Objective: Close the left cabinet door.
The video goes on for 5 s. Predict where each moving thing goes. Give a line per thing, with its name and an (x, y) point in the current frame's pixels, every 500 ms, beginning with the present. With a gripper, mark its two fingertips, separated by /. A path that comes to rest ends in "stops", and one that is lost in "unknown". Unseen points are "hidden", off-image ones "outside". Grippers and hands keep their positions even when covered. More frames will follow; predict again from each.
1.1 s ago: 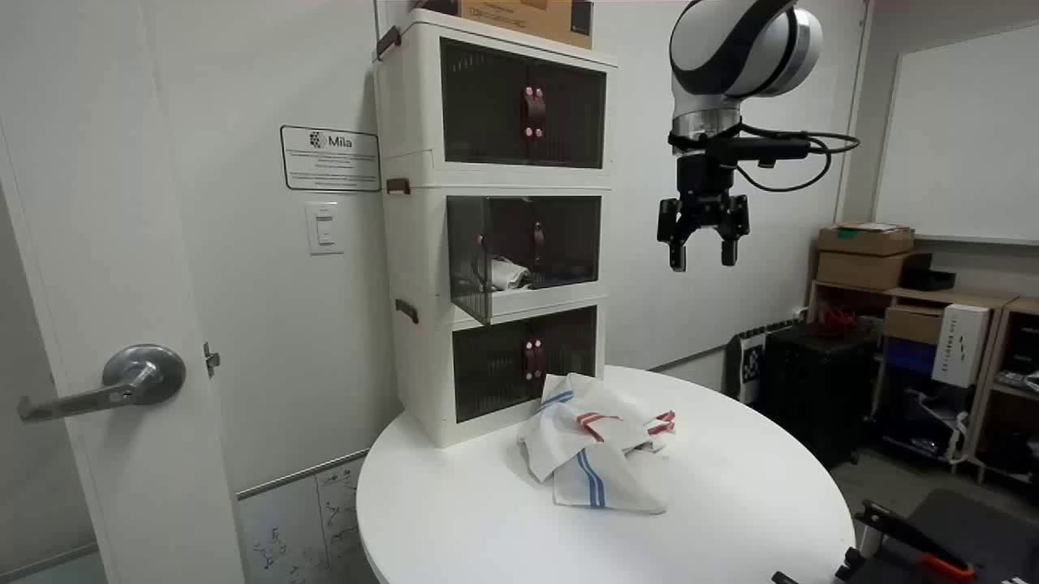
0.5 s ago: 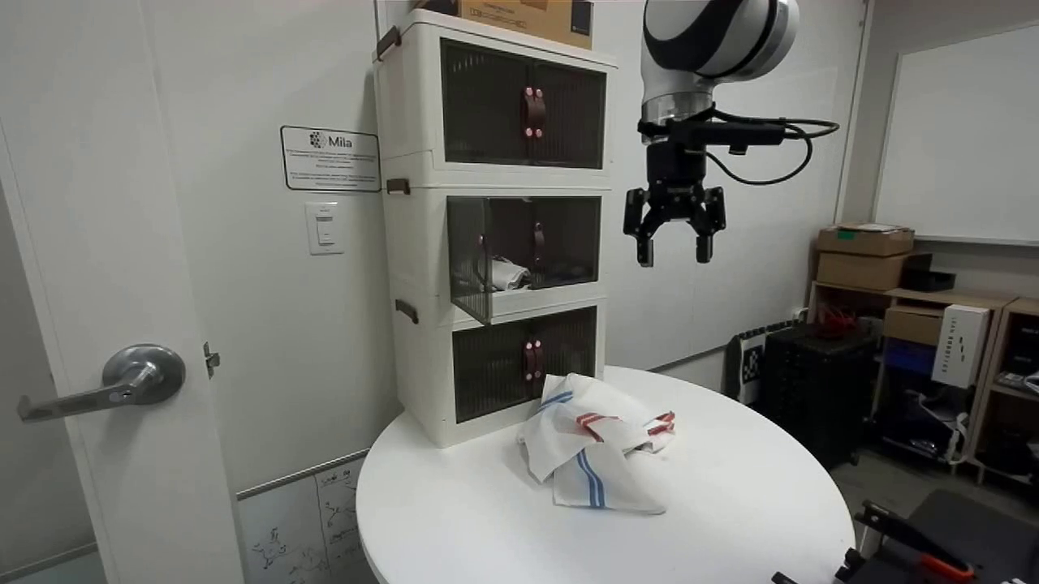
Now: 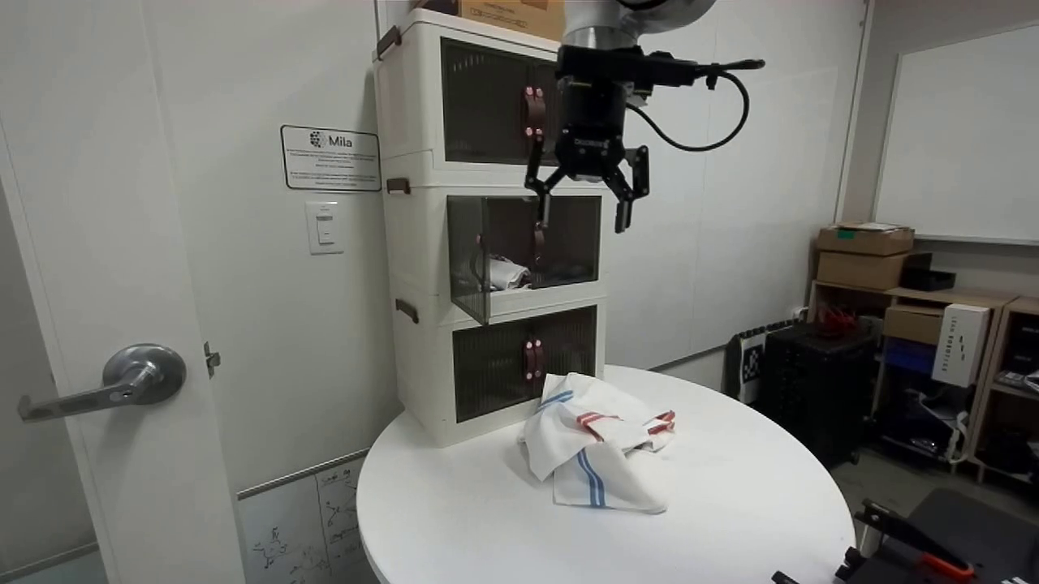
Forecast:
tinted cabinet door with brown handle: (468, 255) (468, 255) (468, 255) (475, 255) (489, 253) stops
gripper: (619, 234)/(550, 229) (529, 216)/(463, 201) (472, 216)/(422, 194) (480, 224)/(438, 204) (505, 232)/(465, 214) (530, 229)/(487, 217) (537, 249)/(492, 244) (534, 246)/(491, 246) (531, 243)/(490, 246) (537, 244)/(495, 249) (588, 254)/(542, 264)

